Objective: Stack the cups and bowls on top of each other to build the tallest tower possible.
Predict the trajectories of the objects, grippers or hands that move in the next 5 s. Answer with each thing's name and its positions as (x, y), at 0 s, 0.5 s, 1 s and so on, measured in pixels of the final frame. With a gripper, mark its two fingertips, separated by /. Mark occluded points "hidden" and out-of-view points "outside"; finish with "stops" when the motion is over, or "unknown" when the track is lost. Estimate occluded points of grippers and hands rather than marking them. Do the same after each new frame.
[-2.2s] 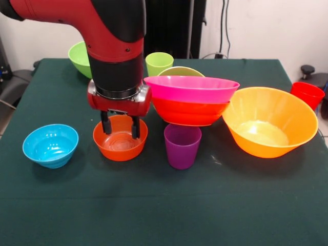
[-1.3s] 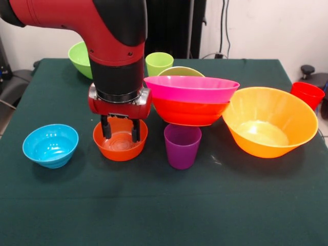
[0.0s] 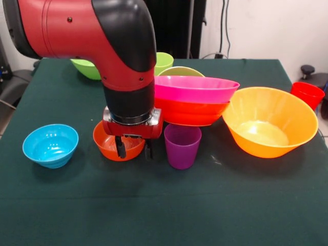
gripper: (147, 158)/(128, 156) (144, 159)/(125, 157) (132, 163)/(112, 160) (125, 163)/(105, 161) (121, 163)/(101, 162) (119, 159)/(99, 160) (109, 153)/(88, 153) (80, 136)/(57, 135) (66, 123)/(42, 121) (85, 120)/(62, 119) (103, 118)/(82, 119)

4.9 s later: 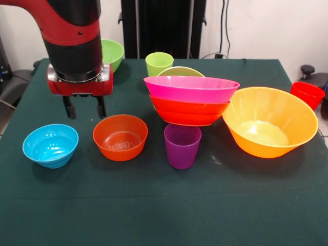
small blue bowl: (51, 146) (51, 146) (51, 146) (51, 146) (51, 146) (51, 146) (51, 146) (51, 146) (61, 143) (72, 139) (72, 139)
gripper: (101, 117)/(79, 117) (98, 123)/(78, 123) (93, 126)/(73, 126) (97, 133)/(78, 133) (97, 139)/(77, 140) (95, 139)/(76, 140) (95, 139)/(76, 140) (95, 140)/(76, 140) (104, 148)/(85, 149) (103, 152)/(85, 153) (103, 152)/(84, 153)

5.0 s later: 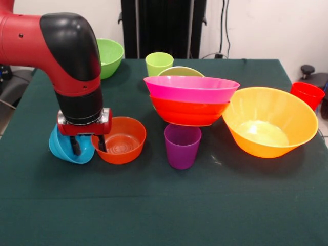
small orange bowl: (119, 140) (118, 140) (116, 140) (109, 149) (109, 150) (111, 143) (116, 115) (114, 91) (107, 62) (100, 29) (107, 11)
gripper: (103, 152)/(84, 153) (102, 153)/(84, 153) (102, 153)/(84, 153) (91, 156)/(90, 156) (91, 157)/(90, 157) (91, 152)/(91, 152) (97, 124)/(97, 124) (90, 97)/(90, 97) (81, 64)/(81, 64) (73, 28)/(73, 28) (74, 5)/(74, 5)

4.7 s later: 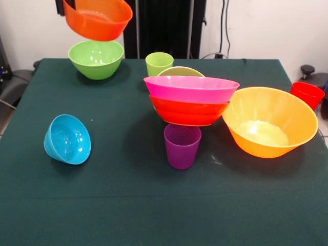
small orange bowl: (97, 16) (114, 8) (135, 10) (159, 23) (175, 44) (182, 62) (183, 72) (178, 73) (175, 80) stops
gripper: (70, 16)/(70, 16) (81, 4)/(81, 4) (107, 10)/(107, 10) (133, 24)/(133, 24) (149, 46)/(149, 46) (157, 70)/(157, 70) (161, 76)/(161, 76) (158, 72)/(155, 72) (167, 73)/(149, 71) (166, 72)/(148, 70) (163, 66)/(144, 64)

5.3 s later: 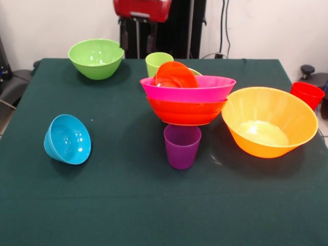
gripper: (149, 52)/(130, 49) (122, 42)/(103, 38) (101, 70)/(82, 66) (106, 102)/(87, 99) (107, 110)/(89, 108) (89, 105)/(71, 103) (77, 104)/(57, 100) (74, 109)/(55, 106) (75, 121)/(55, 118) (74, 127)/(54, 124) (65, 130)/(45, 127)

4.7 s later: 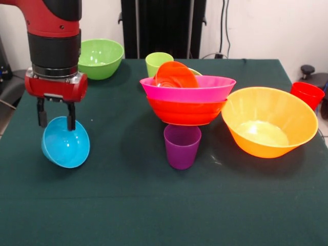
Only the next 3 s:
small blue bowl: (66, 142) (60, 141) (59, 139) stops
gripper: (71, 129)/(51, 126) (60, 132)/(41, 128) (56, 132)/(37, 128) (56, 132)/(37, 128) (53, 134)/(33, 131) (55, 141)/(35, 138) (64, 144)/(45, 142)

